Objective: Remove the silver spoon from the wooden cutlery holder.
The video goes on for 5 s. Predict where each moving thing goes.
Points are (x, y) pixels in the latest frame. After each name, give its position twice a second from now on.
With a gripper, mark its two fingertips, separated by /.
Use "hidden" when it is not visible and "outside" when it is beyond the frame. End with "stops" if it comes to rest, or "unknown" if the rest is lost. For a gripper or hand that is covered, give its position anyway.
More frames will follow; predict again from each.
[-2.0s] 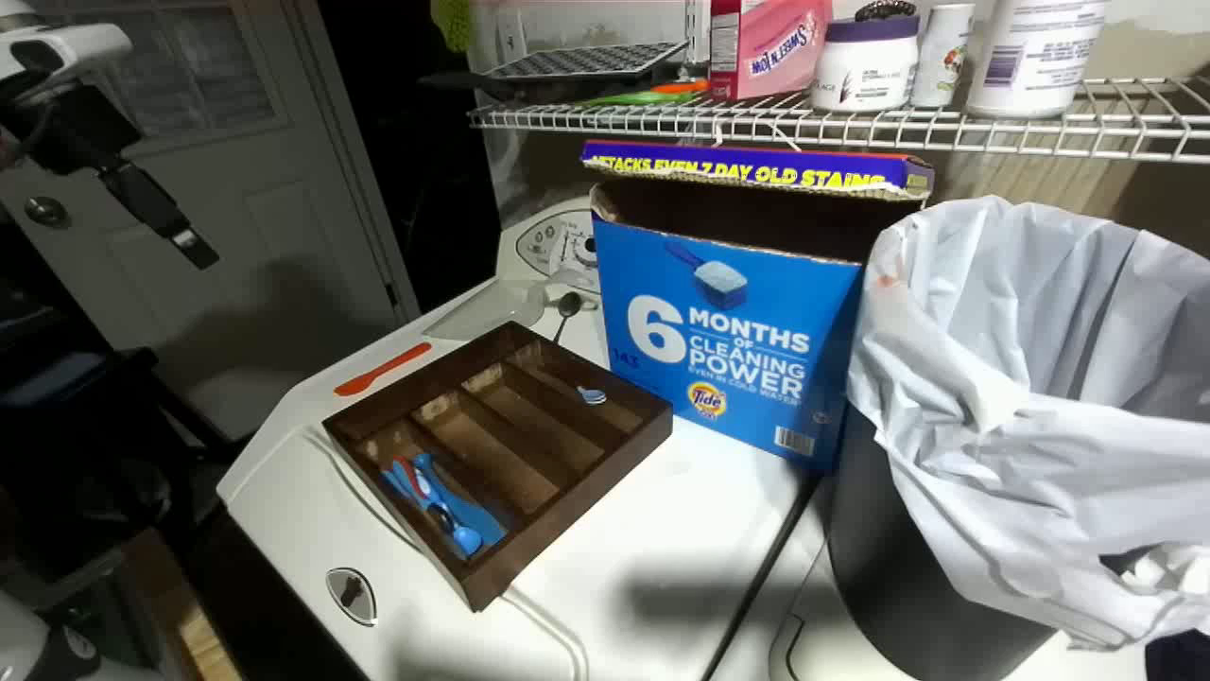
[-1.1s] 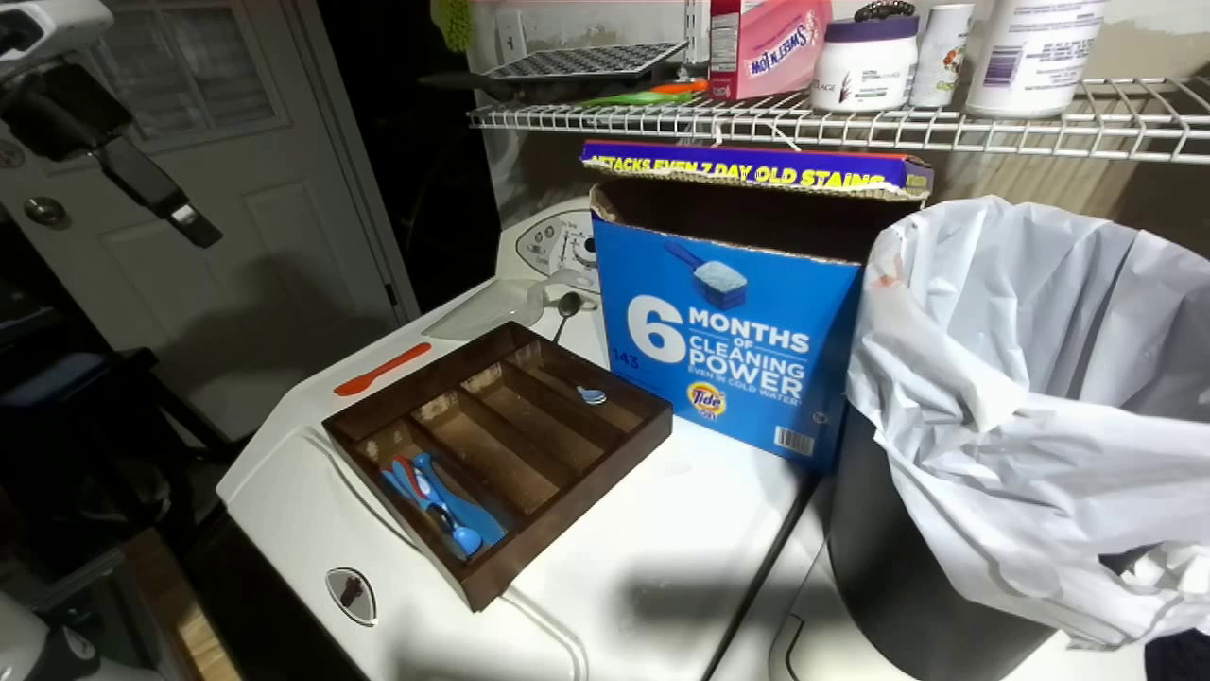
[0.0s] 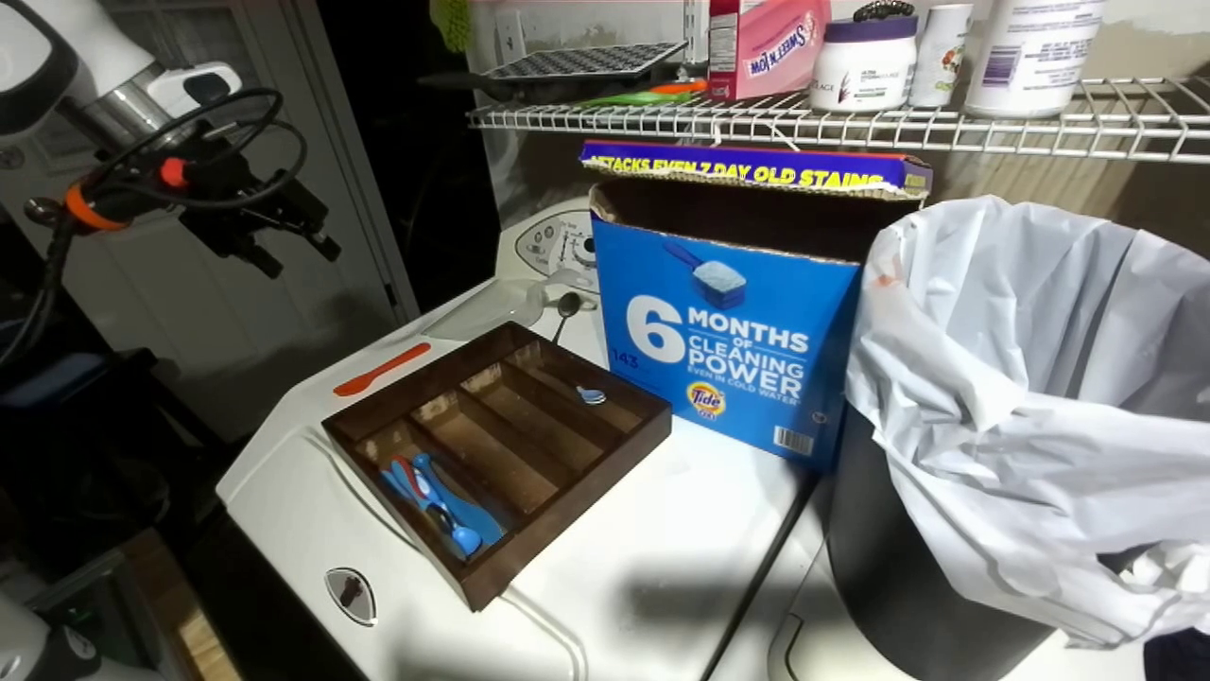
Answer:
gripper: (334, 255)/(282, 271) (333, 254)/(280, 271) (355, 290)/(297, 311) (393, 289)/(335, 317) (420, 311)/(361, 338) (434, 351)/(372, 376) (444, 368)/(381, 395) (450, 373)/(387, 400) (455, 373)/(394, 402) (458, 381)/(398, 410) (462, 383)/(403, 413)

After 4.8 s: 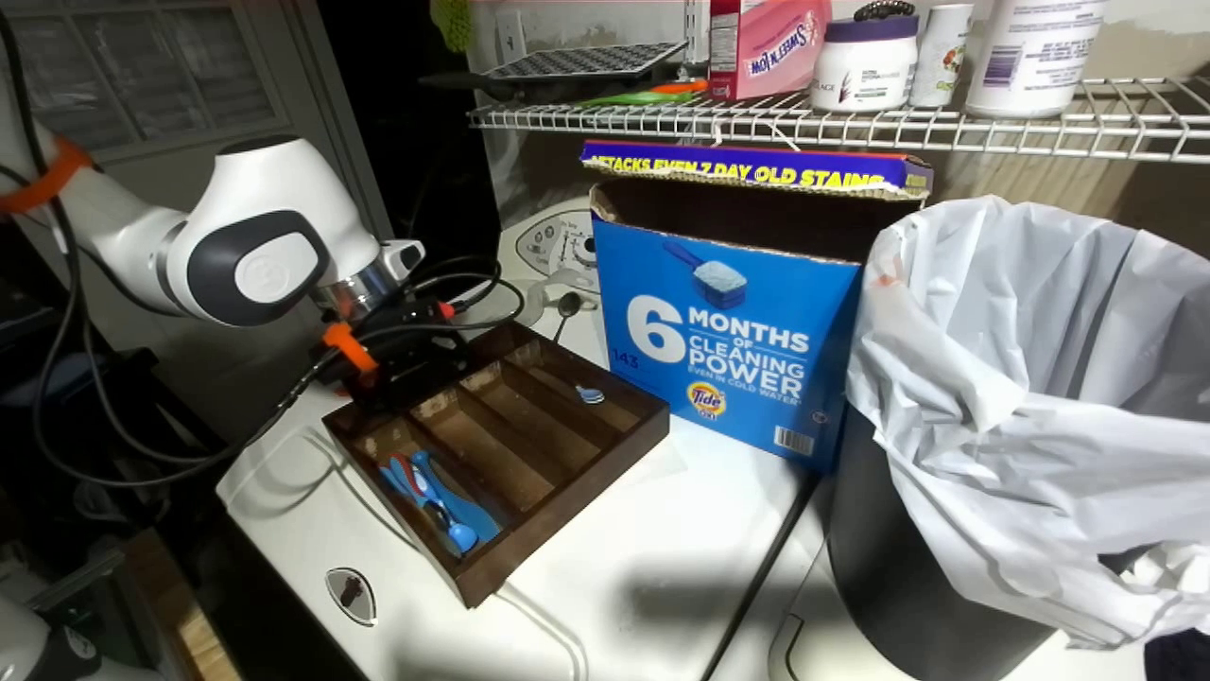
silver spoon: hidden hidden hidden hidden hidden hidden (478, 358) (488, 350) (482, 325) (463, 304) (434, 307)
gripper: (461, 384)/(401, 413) (461, 384)/(412, 409) (458, 384)/(419, 404) (442, 390)/(434, 394) (443, 384)/(440, 386) (446, 368)/(445, 368) (449, 349)/(448, 350) (450, 338)/(449, 338) (442, 312)/(441, 313) (419, 288)/(419, 289) (390, 287)/(389, 287)

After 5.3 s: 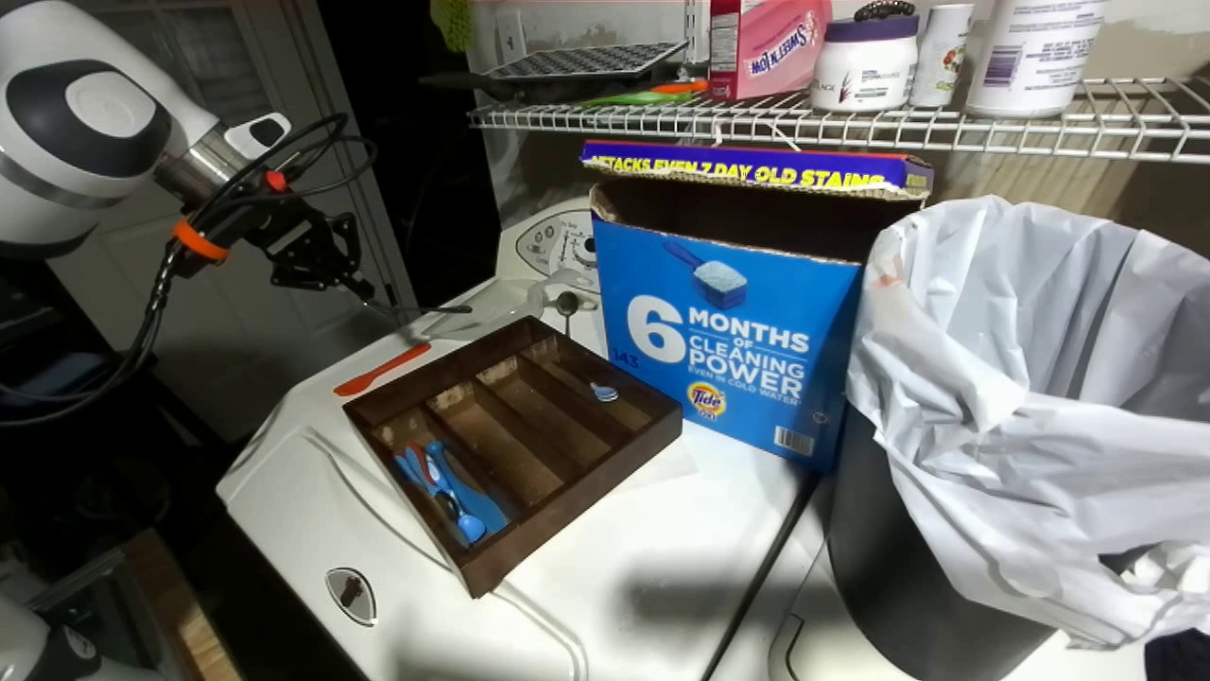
silver spoon: (414, 310) (405, 321) (399, 330) (396, 341) (397, 351) (395, 357) (393, 362) (389, 364) (385, 368) (384, 374) (386, 380)
gripper: (371, 294)/(370, 295) (360, 305)/(359, 305) (355, 312)/(354, 313) (352, 324)/(352, 324) (353, 335)/(352, 335) (353, 347)/(352, 347) (352, 359)/(351, 359) (352, 367)/(351, 368) (351, 374)/(350, 375) (351, 385)/(350, 385) (357, 384)/(342, 389)

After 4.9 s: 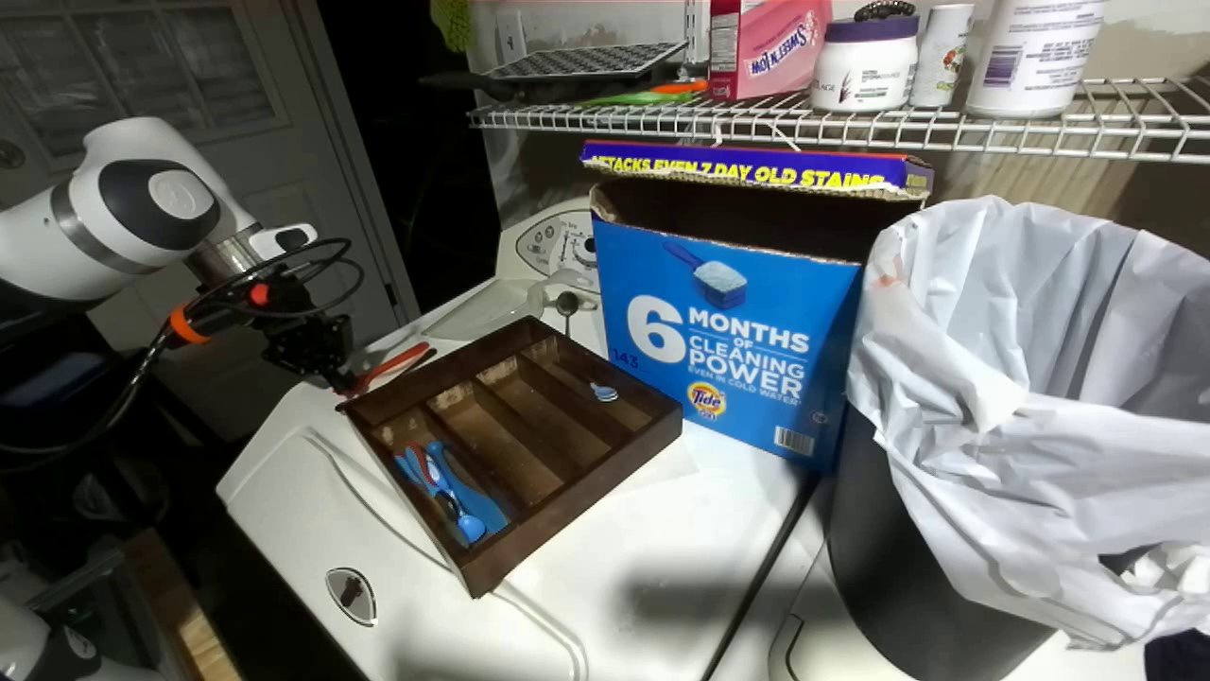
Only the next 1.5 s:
gripper: (354, 386)/(346, 389) (366, 368)/(333, 379) (375, 316)/(336, 324) (379, 277)/(350, 278)

